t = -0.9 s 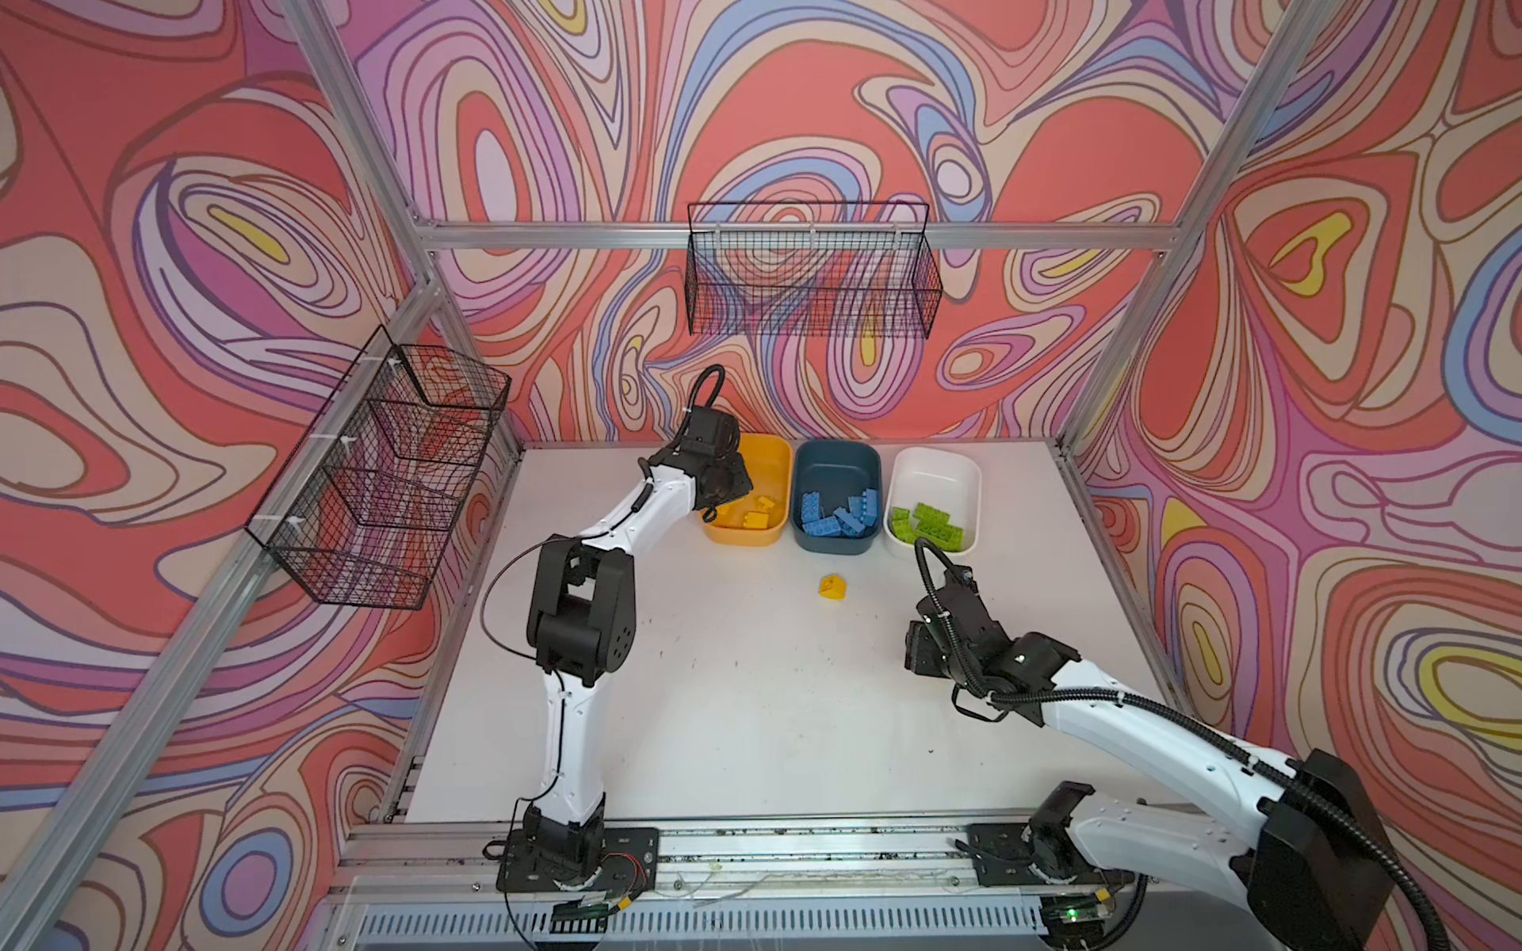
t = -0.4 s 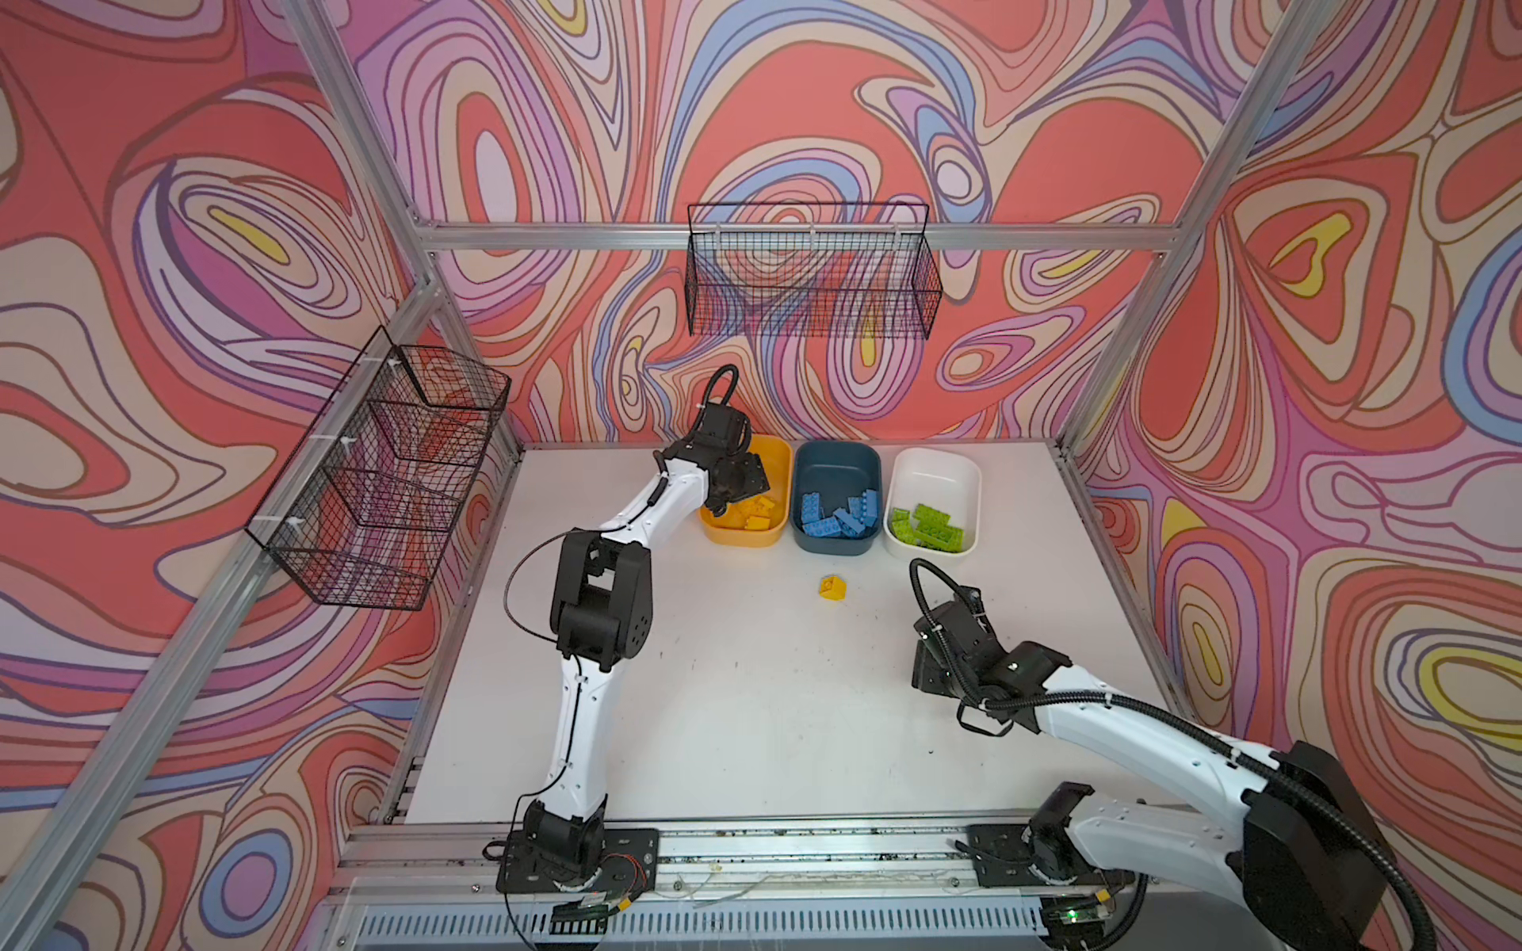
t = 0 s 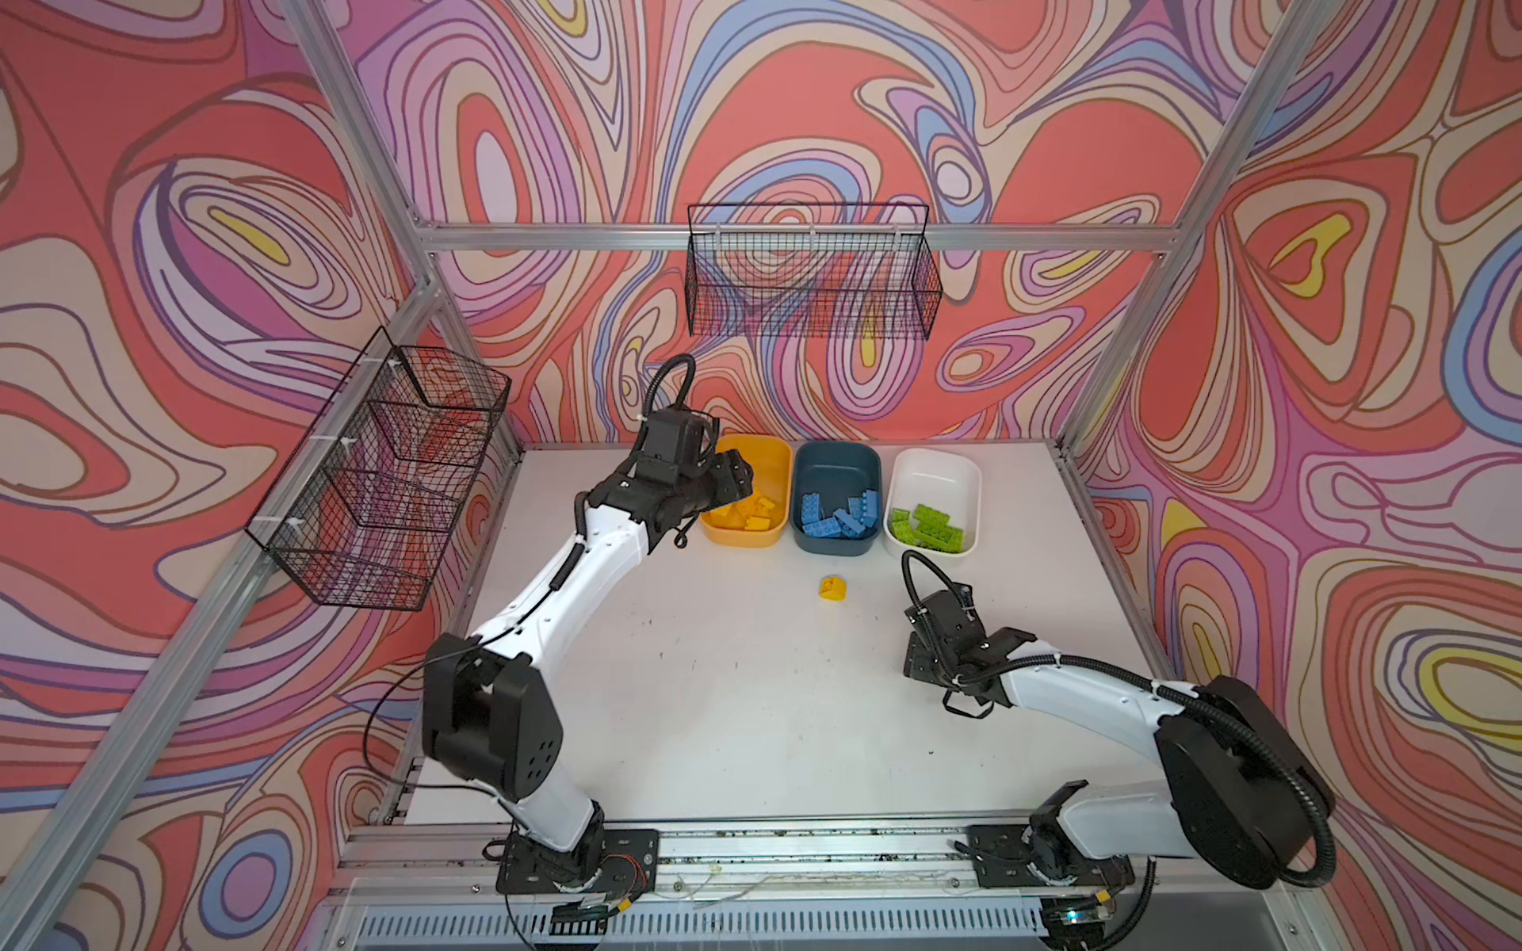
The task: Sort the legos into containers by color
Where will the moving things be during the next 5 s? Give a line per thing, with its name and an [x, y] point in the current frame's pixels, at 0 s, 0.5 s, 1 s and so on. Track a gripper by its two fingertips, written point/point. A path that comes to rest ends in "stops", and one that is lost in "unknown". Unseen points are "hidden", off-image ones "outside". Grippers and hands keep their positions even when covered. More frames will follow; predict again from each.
robot's left gripper: [713, 487]/[751, 473] [693, 554]/[730, 541] [678, 565]/[716, 553] [671, 626]/[707, 616] [664, 665]/[706, 652] [663, 671]/[708, 658] [736, 627]/[782, 627] [810, 584]/[852, 586] [822, 592]/[858, 593] [829, 586]/[847, 587] [816, 540]/[835, 540]
robot's right gripper: [915, 655]/[957, 665] [911, 651]/[941, 659] [912, 637]/[934, 642] [836, 531]/[856, 534] [748, 469]/[765, 470] [727, 471]/[761, 472] [817, 453]/[857, 456] [934, 560]/[975, 577] [937, 606]/[978, 623] [936, 607]/[976, 623] [926, 607]/[964, 621]

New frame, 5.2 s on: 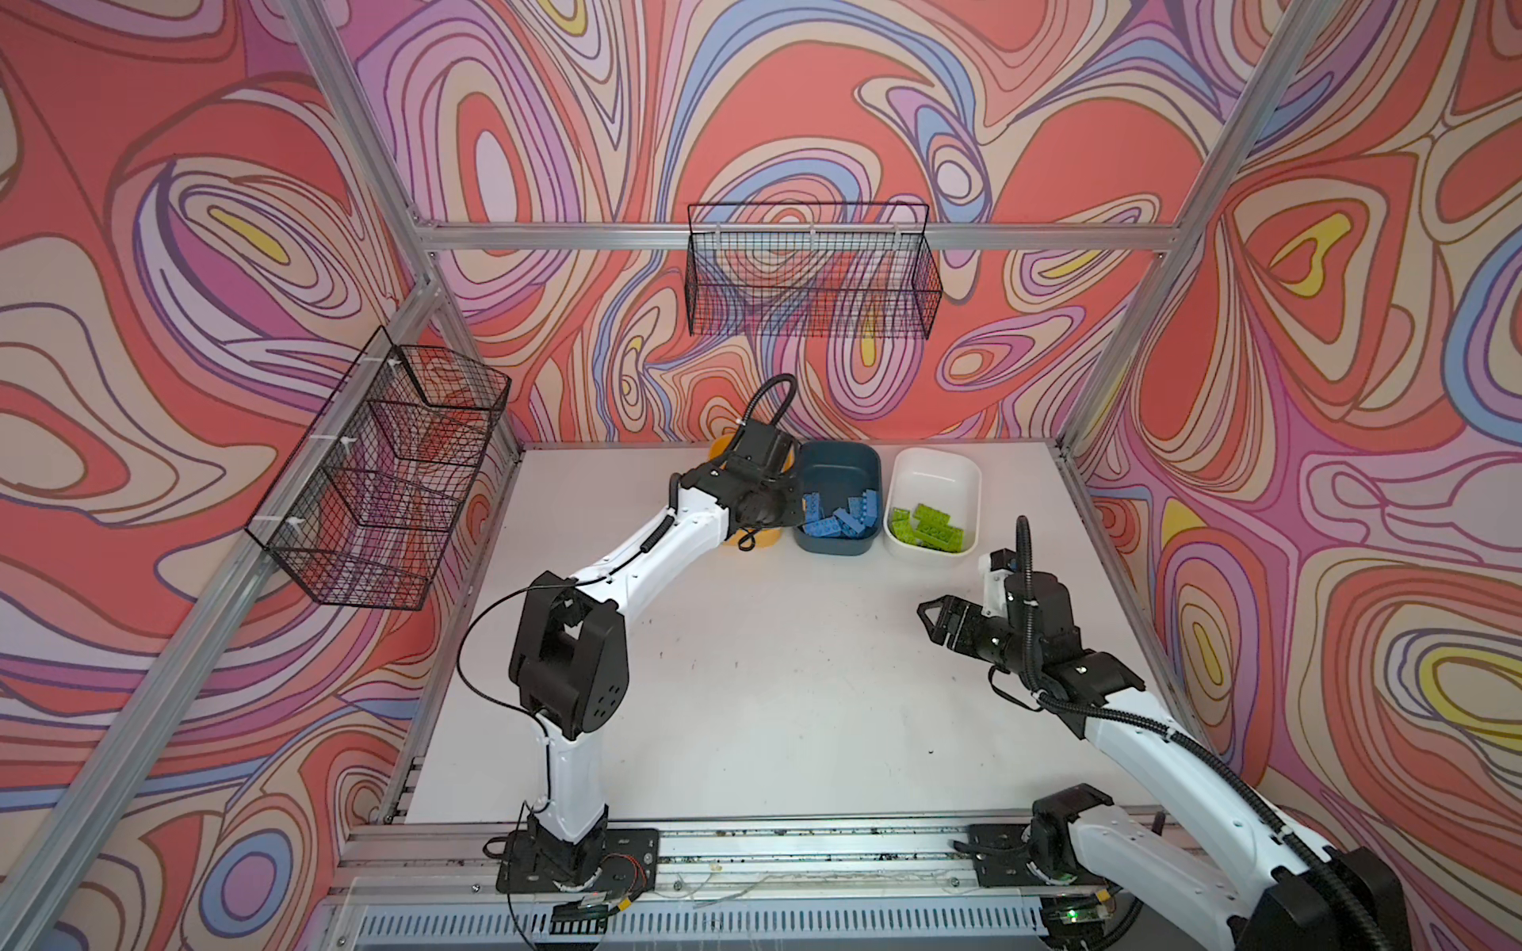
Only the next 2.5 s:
robot's left gripper: [780, 508]/[799, 507] [749, 488]/[769, 486] [687, 489]/[736, 485] [584, 580]/[645, 572] [564, 586]/[621, 575] [580, 579]/[637, 574]
robot's right gripper: [920, 608]/[958, 621] [919, 615]/[958, 624] [941, 573]/[991, 586] [964, 564]/[1022, 576] [973, 554]/[1030, 565] [969, 541]/[1024, 549]

